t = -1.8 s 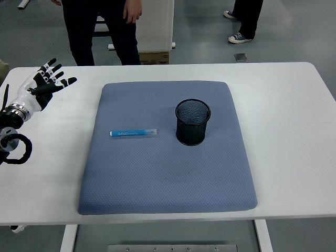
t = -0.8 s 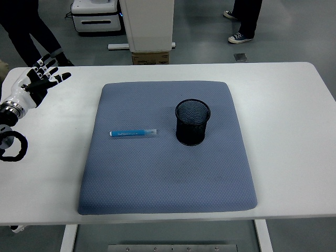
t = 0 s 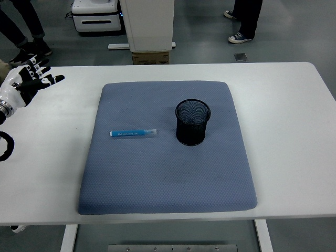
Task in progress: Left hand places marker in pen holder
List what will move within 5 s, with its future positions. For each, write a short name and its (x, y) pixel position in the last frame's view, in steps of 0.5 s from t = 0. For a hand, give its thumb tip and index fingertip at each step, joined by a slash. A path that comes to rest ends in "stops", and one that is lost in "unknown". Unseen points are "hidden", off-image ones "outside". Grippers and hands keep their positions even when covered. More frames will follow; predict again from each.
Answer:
black and white robot hand: (64, 77)/(42, 54) (85, 76)/(69, 45) (90, 80)/(83, 42) (101, 98)/(104, 59) (111, 115)/(122, 75) (113, 121)/(131, 83) (114, 130)/(138, 94) (113, 135)/(139, 103) (112, 137)/(140, 107) (112, 142)/(142, 113) (116, 143)/(146, 115)

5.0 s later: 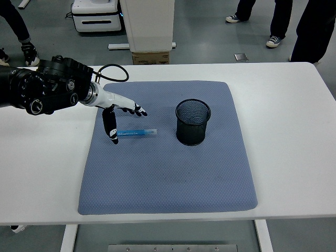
black and white robot hand: (117, 143)/(146, 115) (116, 146)/(148, 119) (119, 148)/(152, 124) (122, 149)/(155, 125) (121, 148)/(155, 126) (123, 148)/(153, 129) (129, 144)/(148, 134) (132, 141)/(146, 136) (133, 140)/(147, 136) (134, 143)/(148, 139) (135, 145)/(148, 141)

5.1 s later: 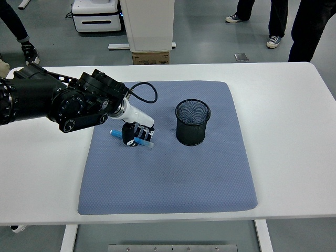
blue marker: (132, 139) (131, 139) (131, 140) (131, 141) (131, 141) (131, 141) (131, 140) (130, 133) (138, 122) (157, 109) (185, 99)
black and white robot hand: (135, 145)/(148, 141) (134, 143)/(145, 141) (134, 144)/(145, 142) (134, 145)/(143, 144) (133, 146)/(143, 145) (132, 147)/(144, 145) (132, 145)/(143, 144) (132, 138)/(143, 137) (142, 127)/(152, 124) (161, 113)/(171, 108) (188, 102)/(199, 94)

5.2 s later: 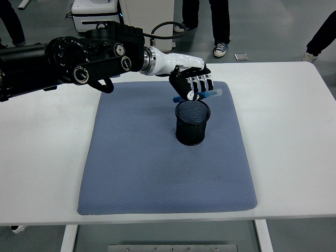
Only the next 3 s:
blue marker: (197, 96) (205, 98) (205, 104) (195, 122) stops
black and white robot hand: (201, 98)/(211, 90) (206, 99)/(217, 89) (209, 101)/(219, 84) (205, 105)/(218, 62) (172, 87)/(176, 45) (120, 62)/(101, 32) (82, 73)/(62, 53)

